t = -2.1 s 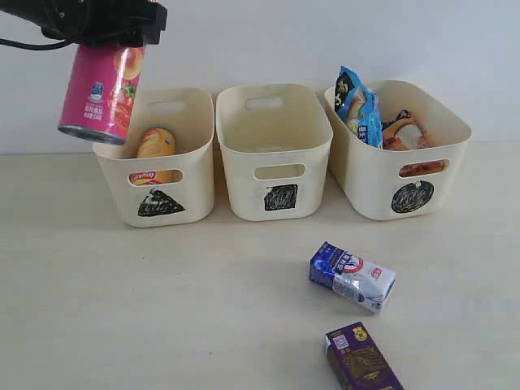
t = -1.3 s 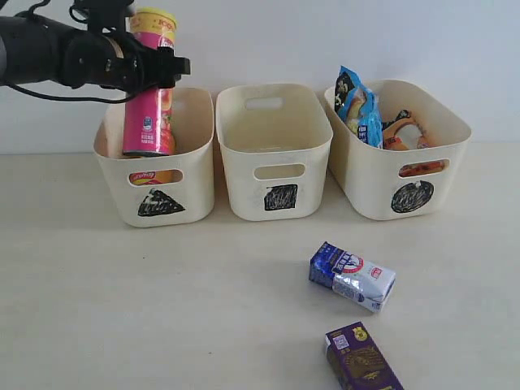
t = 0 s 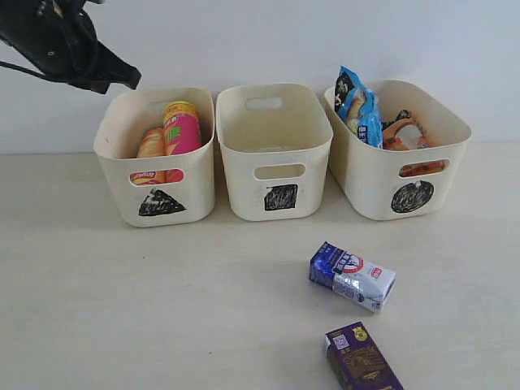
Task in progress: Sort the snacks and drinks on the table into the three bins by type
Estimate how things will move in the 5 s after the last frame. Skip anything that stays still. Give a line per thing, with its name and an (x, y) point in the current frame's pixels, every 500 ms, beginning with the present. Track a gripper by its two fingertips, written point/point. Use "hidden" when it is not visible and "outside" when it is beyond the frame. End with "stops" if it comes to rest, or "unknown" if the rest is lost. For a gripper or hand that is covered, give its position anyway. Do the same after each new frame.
purple drink carton: (364, 366) (364, 366) (364, 366) (364, 366) (364, 366) (364, 366) hidden hidden (307, 106) (301, 100) (287, 112)
robot's left gripper: (102, 86)/(105, 87) (120, 130)/(123, 132) (300, 252)/(304, 262) (344, 336)/outside (341, 330)/outside (339, 342)/outside (341, 352)/outside (345, 251)/(376, 323) (296, 106)/(339, 151) (274, 79)/(316, 112) (266, 104)/(307, 132)

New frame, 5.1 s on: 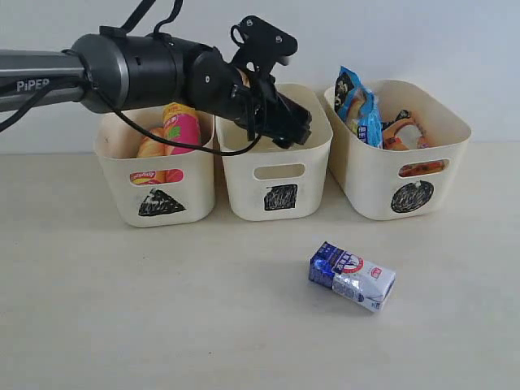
purple drink carton: (284, 115) (275, 159) hidden hidden hidden (275, 185) stops
robot's left gripper: (263, 104)/(304, 131) (255, 103)/(307, 133) (271, 115)/(279, 120) (267, 131)/(268, 133) (362, 201)/(338, 268) (365, 264)/(344, 329) (380, 269)/(364, 327) (382, 287)/(380, 298) (379, 286)/(379, 289) (374, 256)/(368, 294) (344, 270)/(341, 333)

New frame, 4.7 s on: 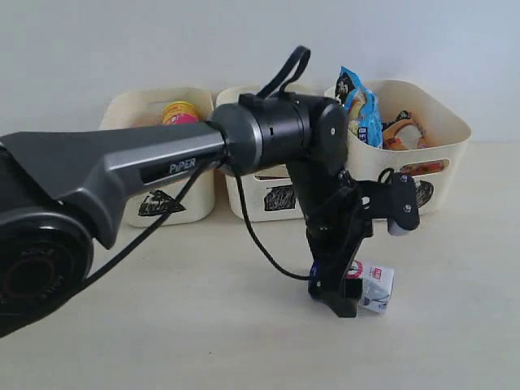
blue and white milk carton: (352, 281) (356, 276) (314, 156) (277, 112) (281, 171) stops
robot's left gripper: (357, 248)/(354, 315) (347, 284)/(342, 312) (314, 142)/(329, 166) (259, 95)/(292, 118) (240, 120)/(249, 126) (212, 115)/(215, 116) (168, 175)/(171, 177) (137, 198)/(140, 200) (120, 212)/(124, 213) (26, 218)/(30, 220) outside

